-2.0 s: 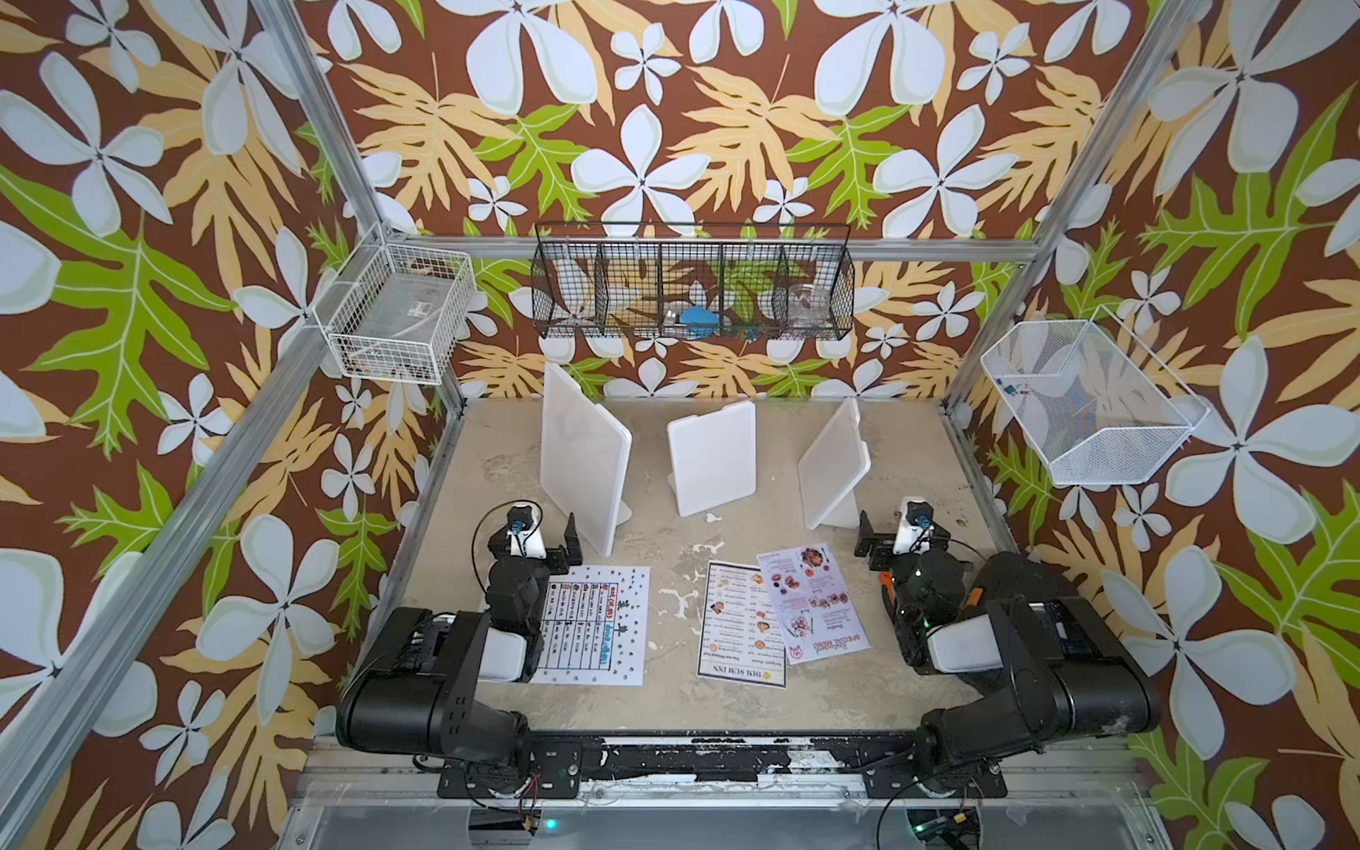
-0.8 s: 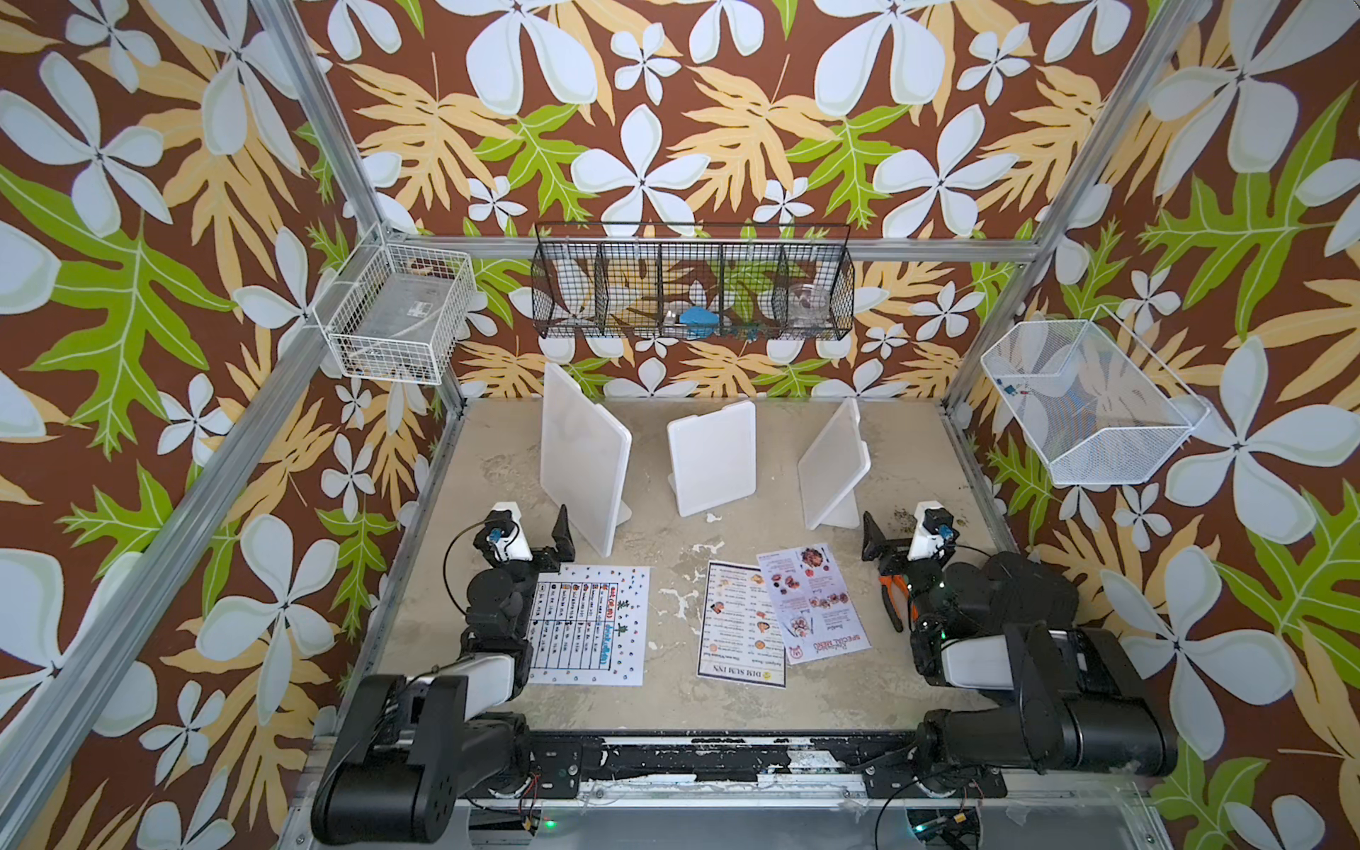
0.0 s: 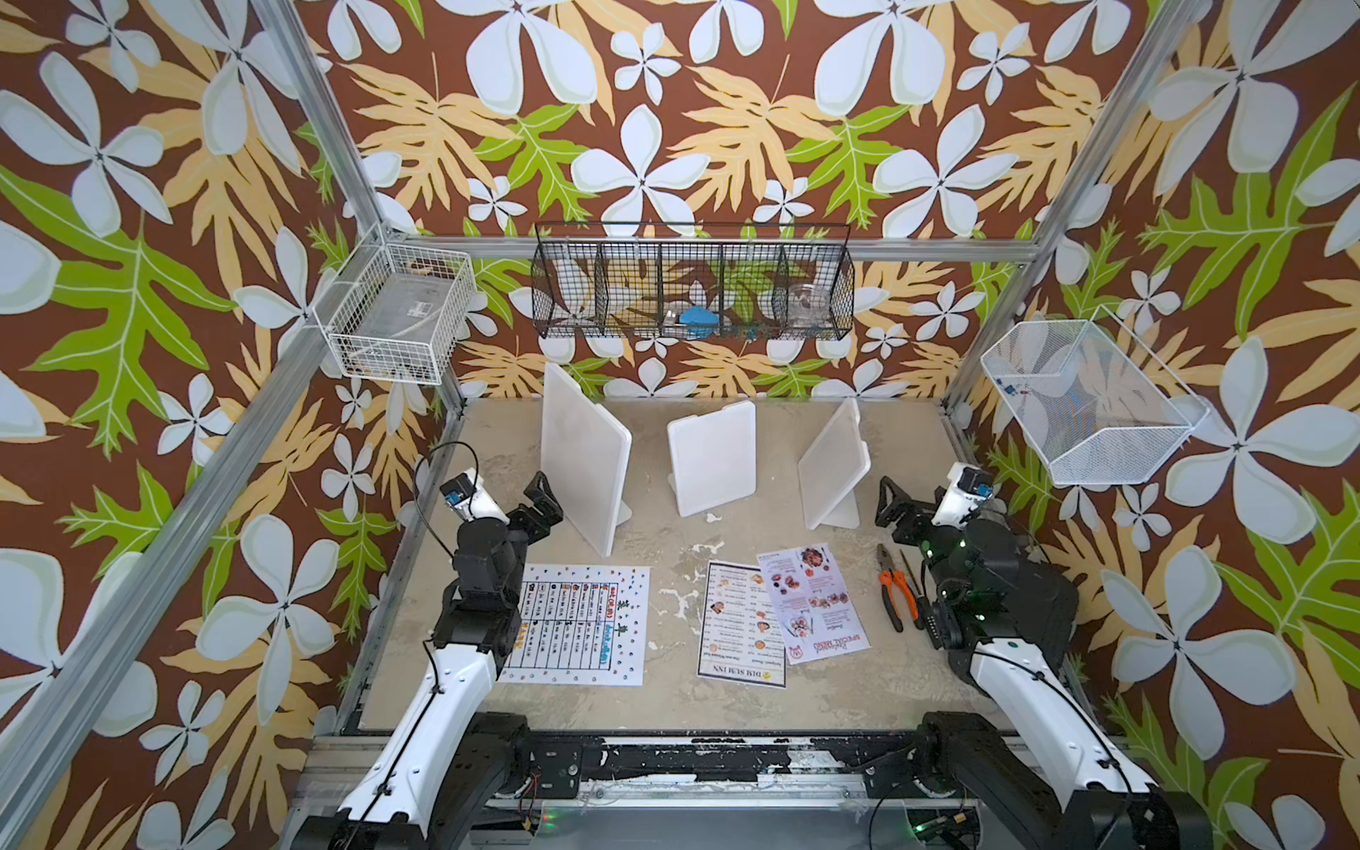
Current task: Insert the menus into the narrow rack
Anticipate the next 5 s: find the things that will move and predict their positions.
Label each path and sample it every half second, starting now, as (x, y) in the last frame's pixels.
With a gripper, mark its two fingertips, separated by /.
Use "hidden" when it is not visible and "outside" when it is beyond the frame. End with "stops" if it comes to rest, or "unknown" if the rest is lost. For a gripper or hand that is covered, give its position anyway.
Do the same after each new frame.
large white panel: (584, 457) (584, 457) (584, 457) (584, 457) (584, 457) (581, 453) (564, 435) stops
robot's left gripper: (495, 501)/(542, 477) (507, 521)/(546, 491) (546, 527)/(590, 509) (596, 555)/(642, 548) (626, 550)/(654, 548) (631, 521)/(653, 519) (612, 492)/(634, 487) (642, 485)/(670, 485) (668, 468)/(693, 469) stops
robot's right gripper: (885, 480)/(935, 489) (872, 478)/(913, 495) (852, 488)/(896, 500) (851, 468)/(890, 479) (791, 453)/(831, 449) (768, 454)/(803, 449) (763, 446)/(796, 442) (745, 443)/(779, 434) (735, 442)/(766, 431) (727, 447)/(751, 437) (730, 459)/(753, 450)

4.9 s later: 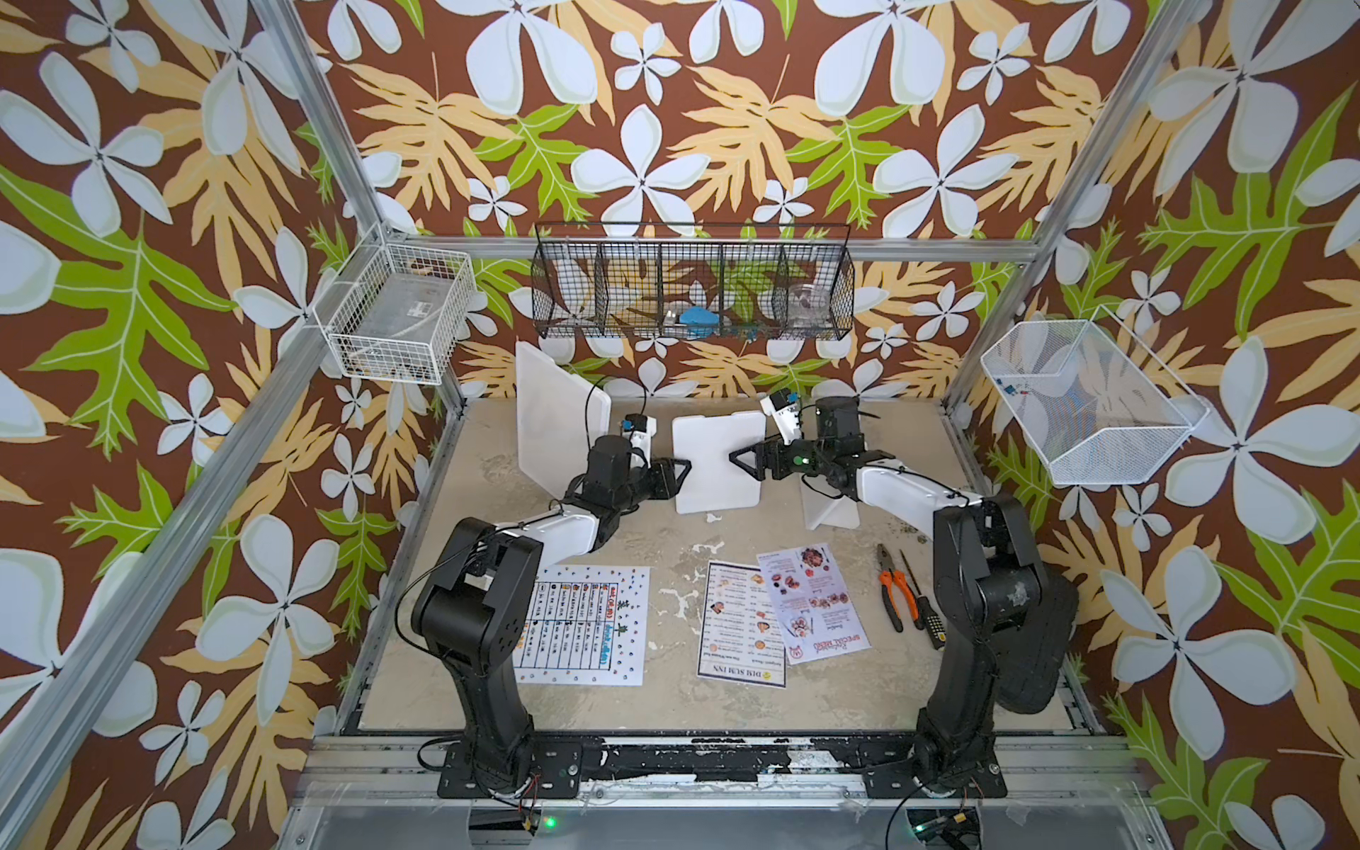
robot's left gripper: (676, 467)/(692, 466) (674, 477)/(689, 477) (664, 490)/(679, 490) (646, 492)/(672, 490) (639, 539)/(683, 537) (693, 588)/(742, 594) (739, 612)/(785, 625) (769, 613)/(798, 620) stops
robot's right gripper: (729, 457)/(752, 447) (729, 470)/(752, 461) (726, 490)/(748, 481) (729, 493)/(757, 483) (759, 530)/(798, 525) (813, 568)/(852, 579) (829, 576)/(864, 591) (832, 576)/(862, 589) (830, 577)/(859, 590) (825, 576)/(853, 587) (821, 577)/(848, 588)

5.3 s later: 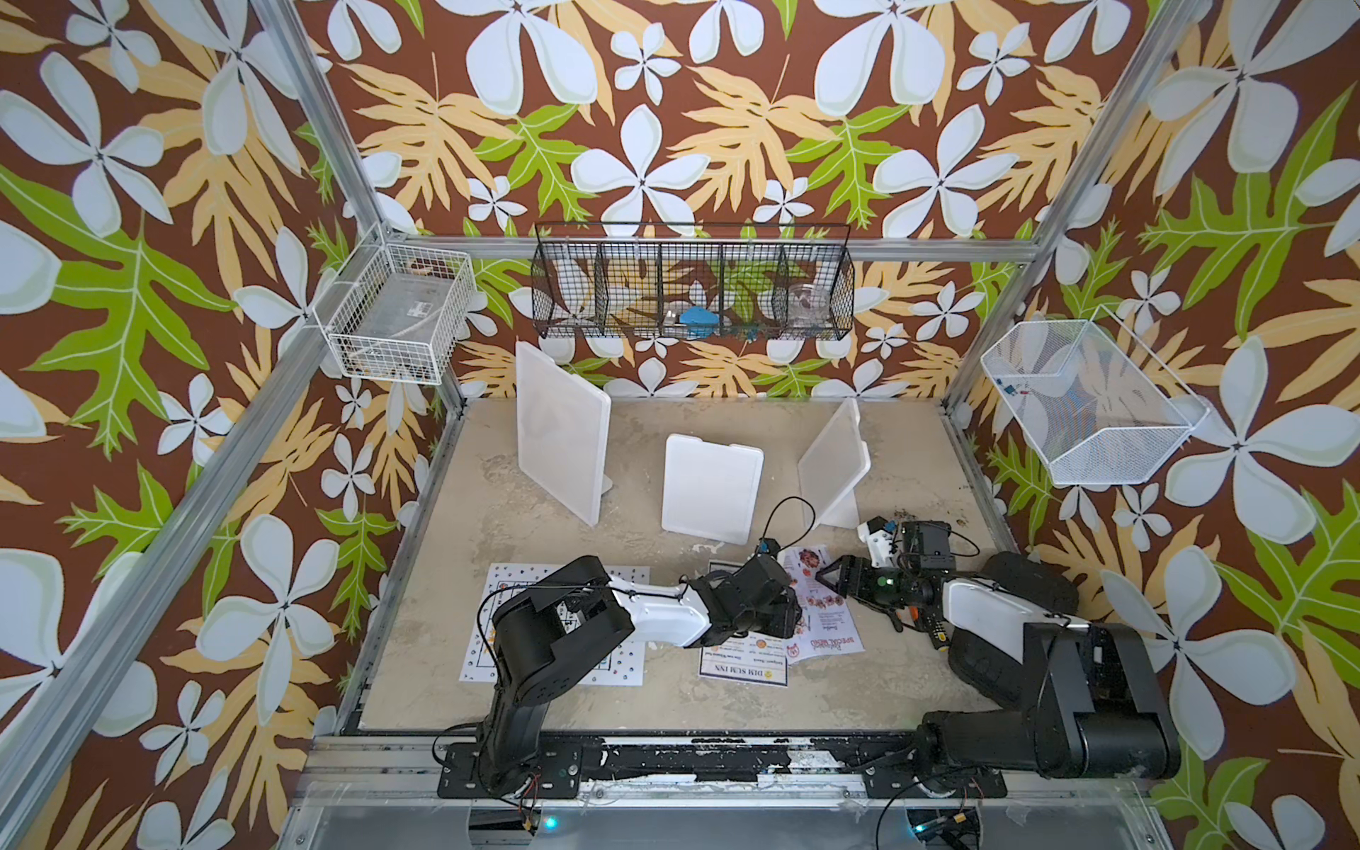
pink special menu: (810, 603) (793, 597) (780, 595) (774, 596) (765, 598) (747, 599) stops
robot's left gripper: (770, 610)/(797, 616) (760, 602)/(799, 609) (759, 603)/(798, 609) (760, 602)/(797, 608) (755, 604)/(782, 607) (741, 602)/(765, 601) stops
robot's right gripper: (818, 580)/(843, 591) (812, 586)/(834, 598) (805, 593)/(822, 606) (798, 594)/(813, 608) (801, 582)/(815, 596) (804, 584)/(822, 597) (789, 596)/(802, 612) (781, 591)/(790, 610) (777, 596)/(787, 616) (778, 590)/(782, 610) (780, 588)/(782, 603)

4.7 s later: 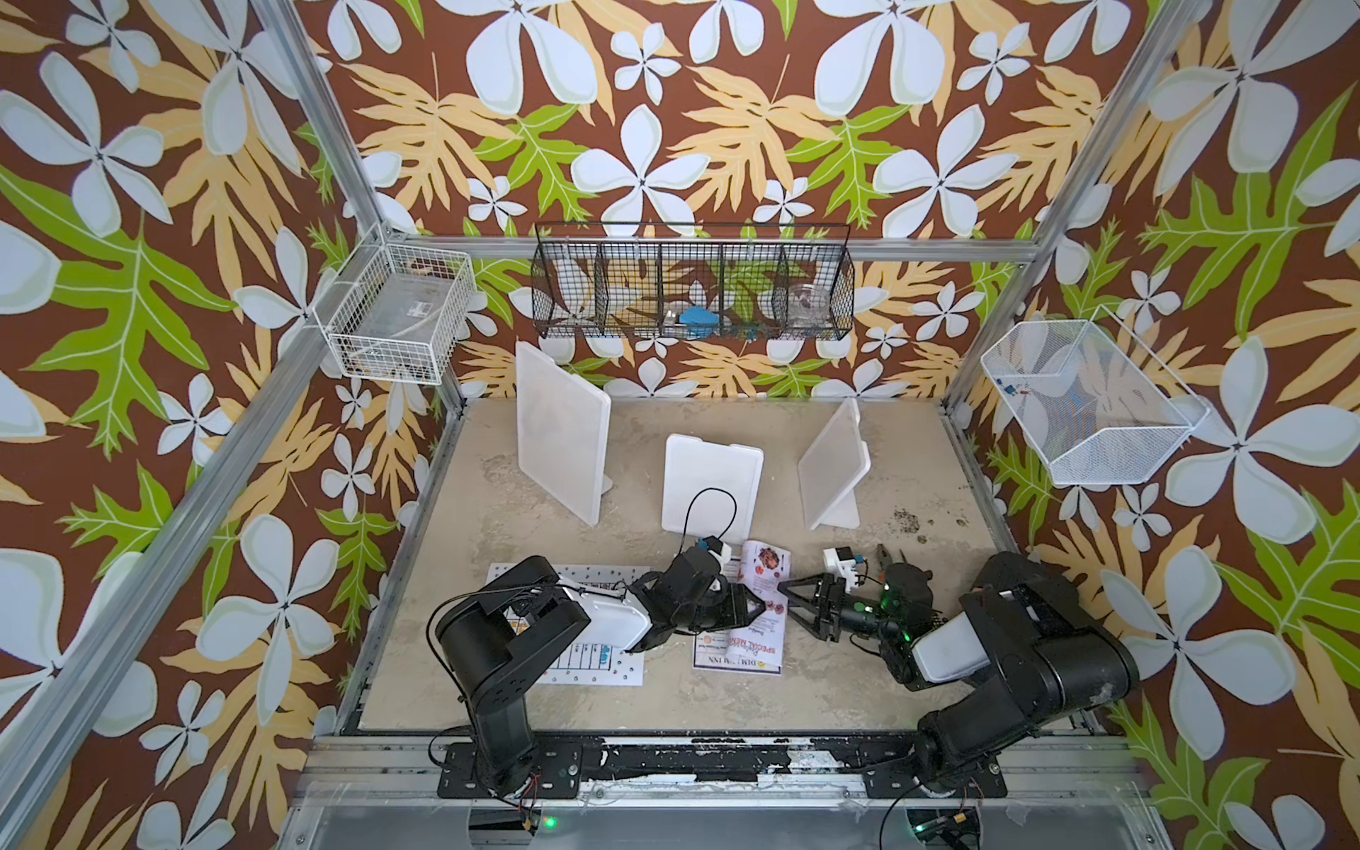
pink special menu: (746, 603) (744, 601) (748, 597) (764, 571) (768, 538) (784, 478) (778, 487) (765, 504) (752, 521) (752, 531) (744, 517)
robot's left gripper: (743, 611)/(764, 608) (743, 612)/(764, 608) (743, 612)/(765, 608) (732, 581)/(768, 578) (670, 510)/(719, 511) (636, 444)/(695, 463) (656, 442)/(710, 479) (682, 446)/(724, 499) (716, 486)/(735, 525) (729, 510)/(737, 531) (730, 518)/(731, 520)
robot's right gripper: (779, 588)/(782, 606) (779, 591)/(782, 604) (780, 597)/(780, 598) (792, 567)/(793, 568) (781, 544)/(782, 543) (794, 483)/(795, 482) (798, 489)/(799, 488) (778, 513)/(779, 511) stops

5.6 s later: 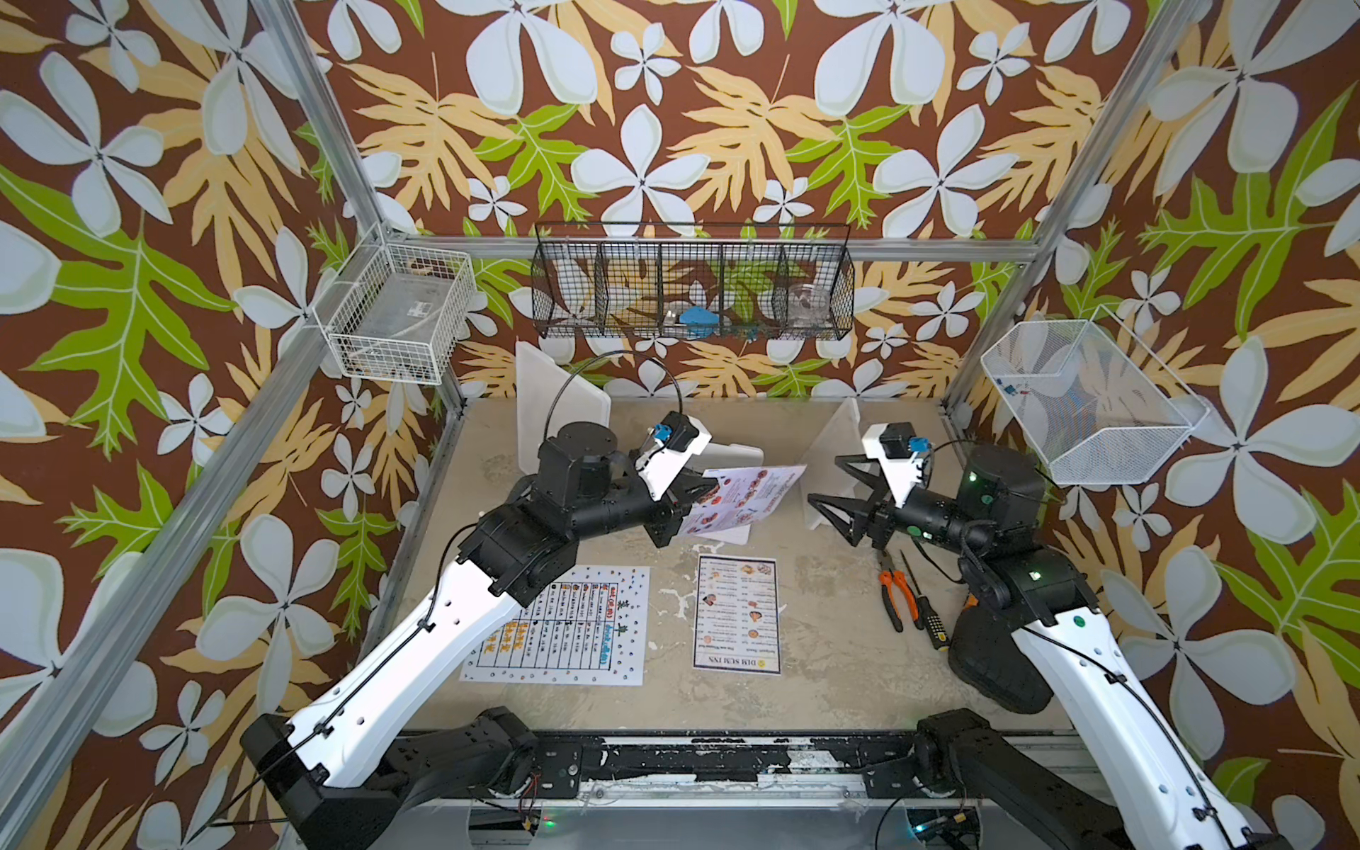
pink special menu: (735, 499) (735, 455) (729, 444) (741, 450) (759, 461) (744, 450) (746, 457) (752, 465) (761, 481) (757, 503) (744, 530)
robot's left gripper: (715, 484)/(716, 485) (701, 437)/(703, 438) (700, 427)/(701, 429) (707, 427)/(709, 429) (705, 427)/(706, 429) (690, 409)/(691, 410) (684, 411)/(686, 413) (666, 409)/(690, 429) (661, 420)/(700, 459) (697, 452)/(729, 508) (719, 466)/(742, 527)
robot's right gripper: (808, 497)/(833, 463) (818, 482)/(832, 452) (824, 478)/(831, 442) (811, 487)/(803, 448) (801, 487)/(789, 450) (808, 482)/(797, 464) (806, 473)/(805, 472) (800, 454)/(801, 453) (787, 480)/(788, 479) (773, 516)/(773, 515) (777, 527)/(777, 525)

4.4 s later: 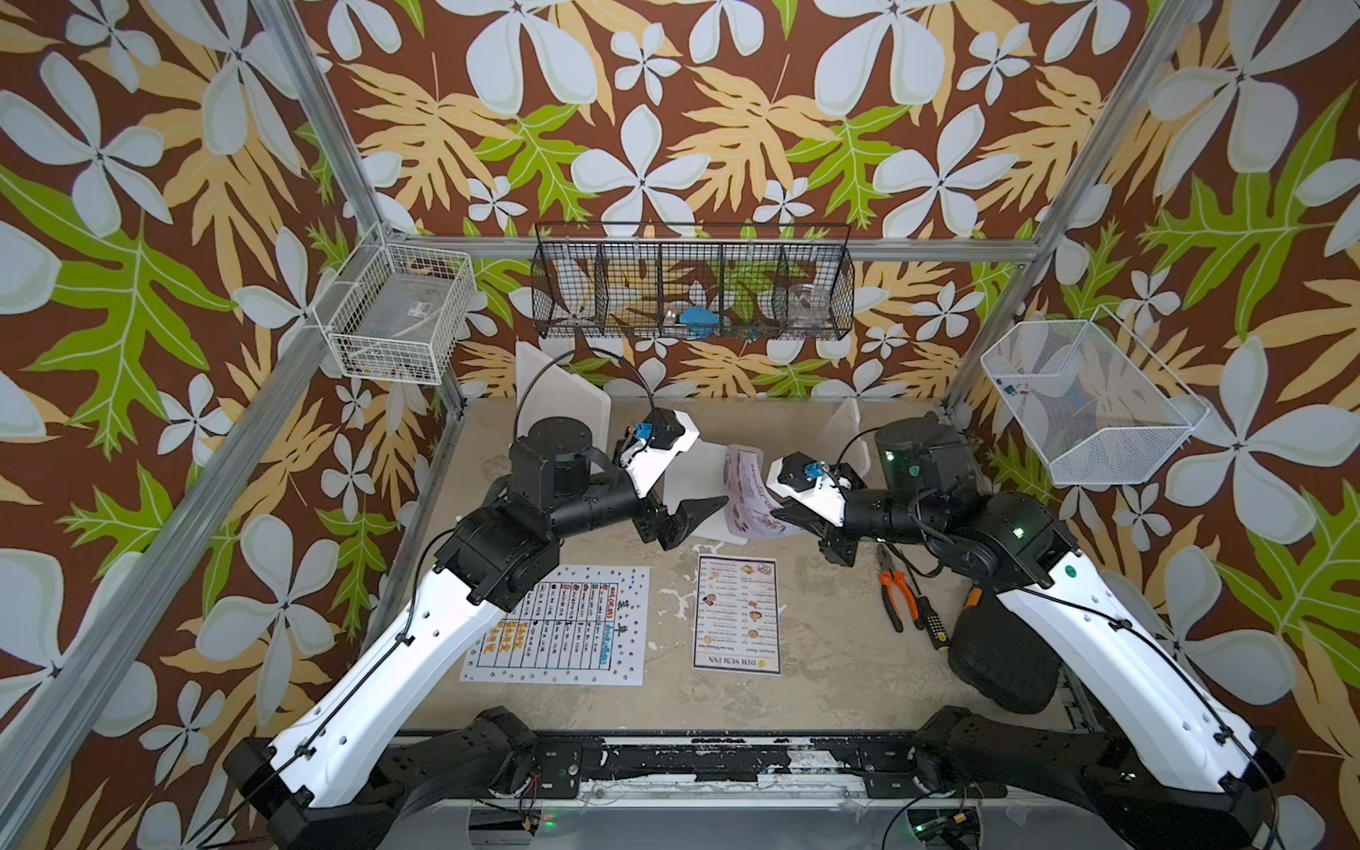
pink special menu: (761, 495) (744, 533) (744, 518) (725, 538) (727, 520) (729, 507) (731, 499) (740, 506) (743, 503) (745, 496) (744, 484)
robot's left gripper: (692, 446)/(726, 500) (713, 463)/(740, 525) (728, 497)/(738, 533) (723, 509)/(724, 511) (717, 497)/(718, 499) (710, 481)/(711, 483) (714, 477)/(715, 479) (715, 471)/(716, 474) (715, 466)/(716, 469) (703, 463)/(704, 465) (711, 470)/(721, 495)
robot's right gripper: (773, 512)/(773, 511) (776, 527)/(776, 525) (781, 521)/(781, 519) (780, 520)/(780, 518) (783, 512)/(789, 491) (812, 506)/(813, 472) (786, 524)/(781, 483) (780, 522)/(772, 493) (781, 509)/(779, 502) (783, 498)/(782, 497) (783, 494)/(782, 492)

